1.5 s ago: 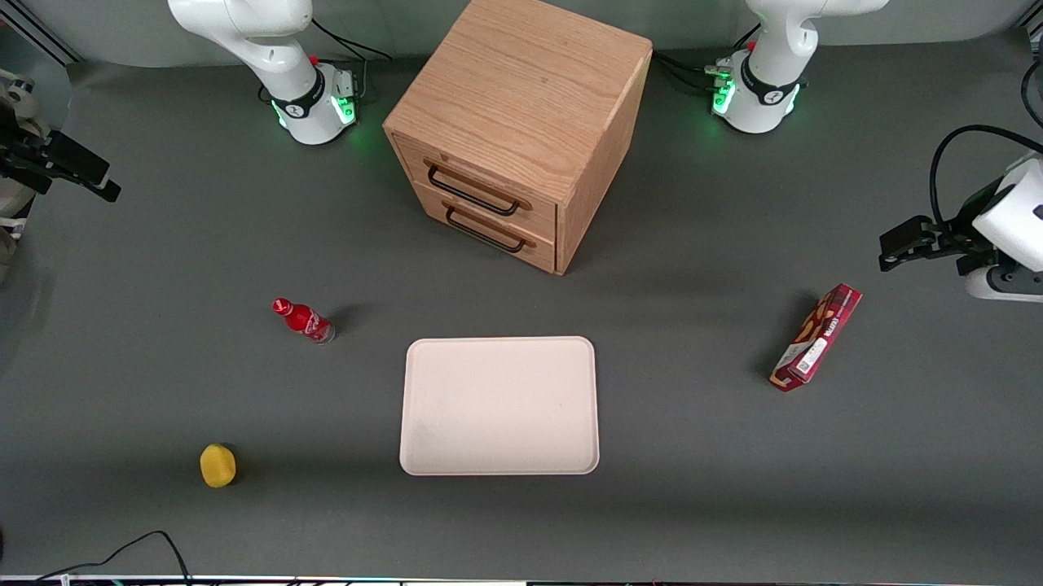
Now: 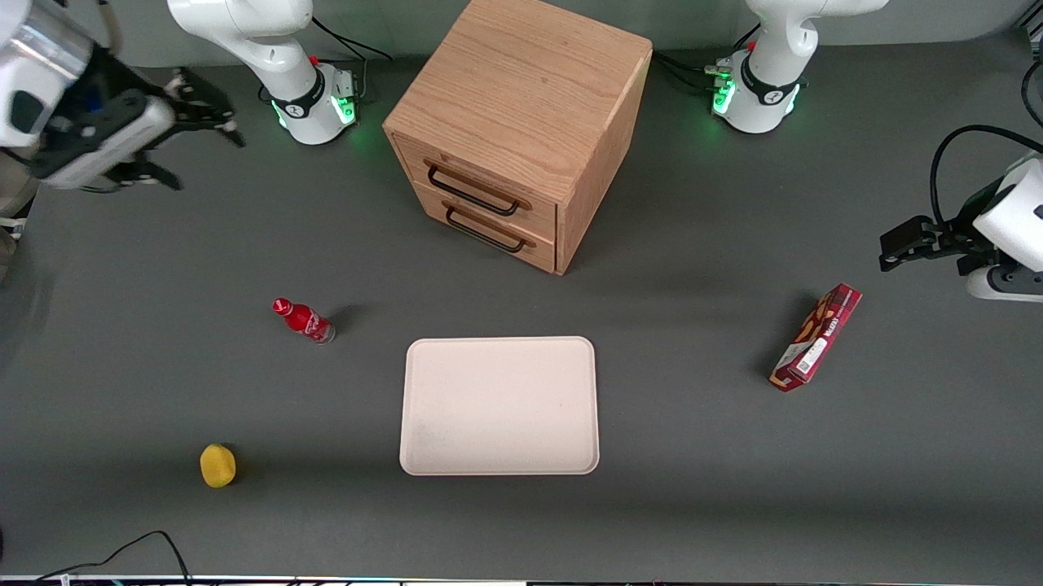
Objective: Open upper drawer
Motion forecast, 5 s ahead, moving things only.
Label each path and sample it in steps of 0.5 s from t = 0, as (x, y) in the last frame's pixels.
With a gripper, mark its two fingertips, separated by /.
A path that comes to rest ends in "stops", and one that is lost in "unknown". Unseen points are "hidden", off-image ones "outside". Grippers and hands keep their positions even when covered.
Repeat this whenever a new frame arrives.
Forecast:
wooden upper drawer with black handle: (507, 135) (507, 135) (507, 135) (507, 135) (507, 135) (507, 135) (507, 135) (503, 140) (492, 160) (480, 179) (469, 198)
gripper: (183, 184)/(241, 145) (309, 204)/(347, 156) (389, 219)/(423, 177) (421, 227)/(455, 189) (429, 223)/(463, 186) (437, 223)/(471, 187) (441, 226)/(474, 191) (439, 231)/(472, 196) (419, 254)/(454, 220) (403, 272)/(438, 237) (387, 294)/(423, 260)

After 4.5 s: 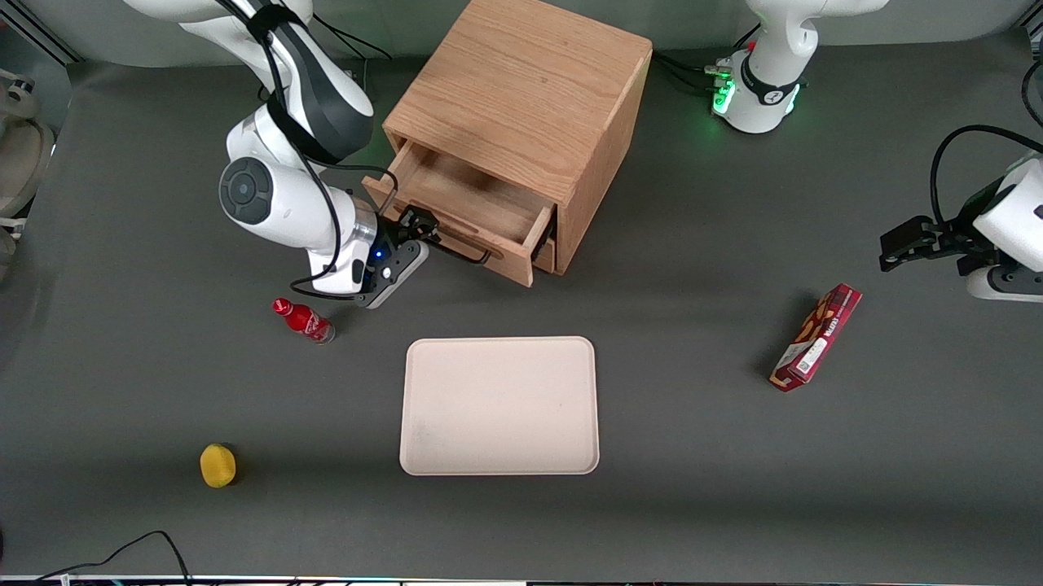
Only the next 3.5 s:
wooden upper drawer with black handle: (479, 181) (468, 199) (457, 218) (447, 234) (443, 241) stops
gripper: (401, 273)/(437, 239) (387, 296)/(423, 261) (378, 314)/(414, 279) (364, 337)/(401, 303) (346, 334)/(383, 297) (285, 262)/(342, 234) (136, 172)/(200, 187) (85, 185)/(144, 196)

